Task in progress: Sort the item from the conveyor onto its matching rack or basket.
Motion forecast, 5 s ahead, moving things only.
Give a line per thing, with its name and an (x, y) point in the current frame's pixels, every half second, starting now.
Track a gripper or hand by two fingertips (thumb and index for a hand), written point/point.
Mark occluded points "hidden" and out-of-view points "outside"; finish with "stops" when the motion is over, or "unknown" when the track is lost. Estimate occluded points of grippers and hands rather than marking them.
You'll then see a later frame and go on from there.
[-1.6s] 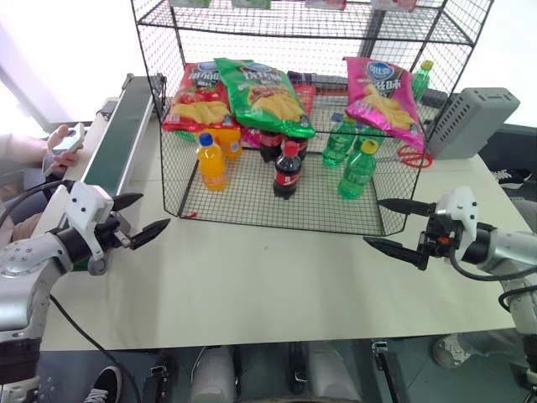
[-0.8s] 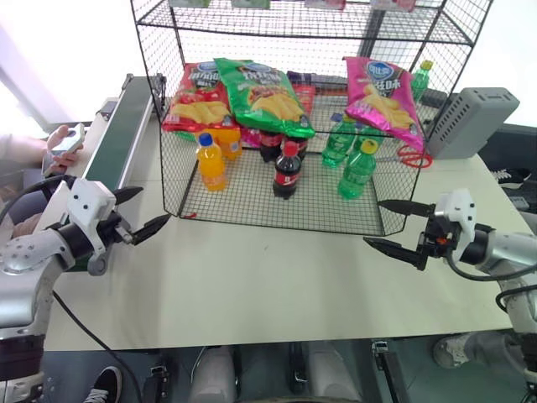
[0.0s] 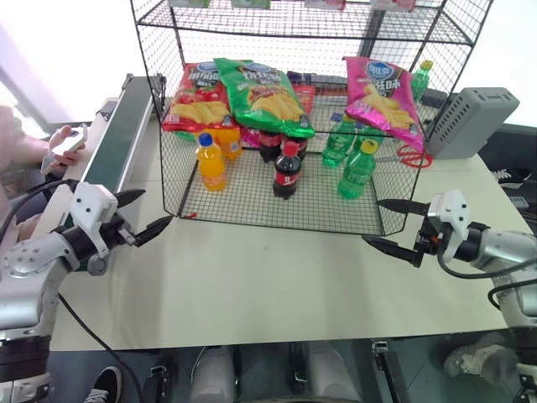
pink chip bag: (382, 101) (382, 101) (382, 101) (306, 97) (108, 89) (53, 91) (104, 93) (128, 100) (116, 119) (110, 138) (99, 163)
left gripper: (146, 190)/(173, 216) (148, 190)/(175, 216) (151, 190)/(177, 216) (153, 191)/(179, 218) (156, 194)/(181, 221) (156, 195)/(182, 222) (155, 197)/(180, 223) (149, 200)/(175, 227) (126, 208)/(154, 237) (73, 215)/(105, 248) (41, 223)/(64, 258)
right gripper: (376, 201)/(362, 237) (374, 200)/(360, 236) (372, 199)/(359, 235) (369, 200)/(356, 235) (364, 201)/(352, 236) (359, 198)/(349, 235) (358, 196)/(350, 235) (354, 197)/(346, 234) (339, 201)/(332, 238) (304, 212)/(300, 250) (290, 214)/(289, 255)
hand on the left: (69, 127)/(85, 145) outside outside outside (64, 131)/(75, 143) (55, 139)/(68, 153) outside outside (62, 126)/(81, 143) stops
hand on the right: outside outside (354, 74)/(375, 68) (354, 76)/(373, 72) outside (30, 44)/(39, 35) (99, 69)/(112, 65) (133, 79)/(148, 81) outside outside outside

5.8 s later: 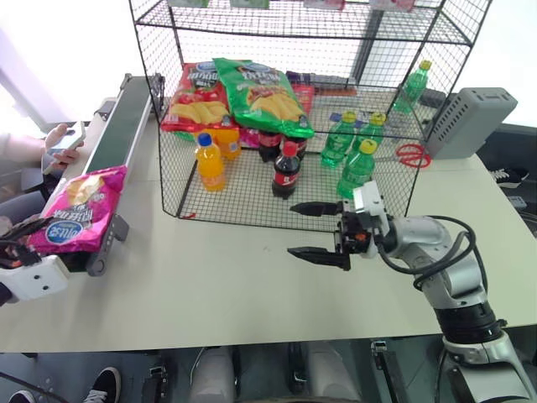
pink chip bag: (81, 210) (75, 219) (83, 195) (166, 229) (225, 204) (246, 197) (281, 189) (383, 115) (390, 97) (369, 103) (363, 103)
left gripper: (53, 218)/(59, 239) (76, 226)/(76, 234) (80, 197)/(81, 202) (150, 217)/(148, 216) (199, 183)/(196, 182) (213, 173)/(210, 172) (209, 198)/(205, 181) (216, 197)/(202, 173) (226, 195)/(208, 171) (234, 201)/(215, 176) (234, 204)/(214, 178)
right gripper: (289, 208)/(287, 249) (298, 193)/(292, 235) (303, 191)/(296, 232) (300, 225)/(306, 254) (295, 231)/(298, 258) (288, 236)/(287, 248) (308, 230)/(307, 234) (384, 164)/(383, 167) (403, 116)/(401, 120) (397, 101)/(387, 113) (416, 86)/(378, 125)

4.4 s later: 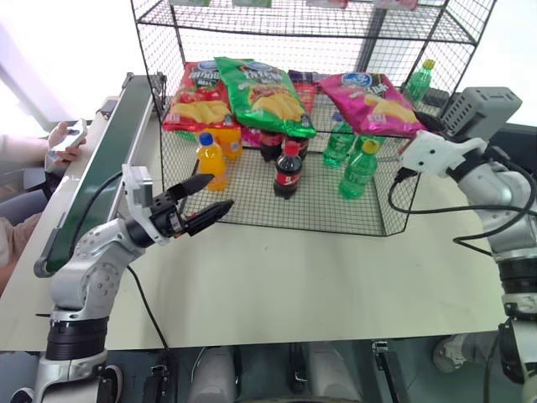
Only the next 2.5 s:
pink chip bag: (371, 103) (362, 102) (365, 107) (365, 106) (362, 98) (355, 86)
left gripper: (234, 201)/(215, 175) (234, 203)/(214, 177) (234, 207)/(215, 181) (235, 209)/(215, 182) stops
right gripper: (393, 105)/(389, 111) (416, 85)/(378, 122) (413, 90)/(380, 137) (391, 103)/(366, 146) (378, 109)/(365, 138) (375, 108)/(374, 114)

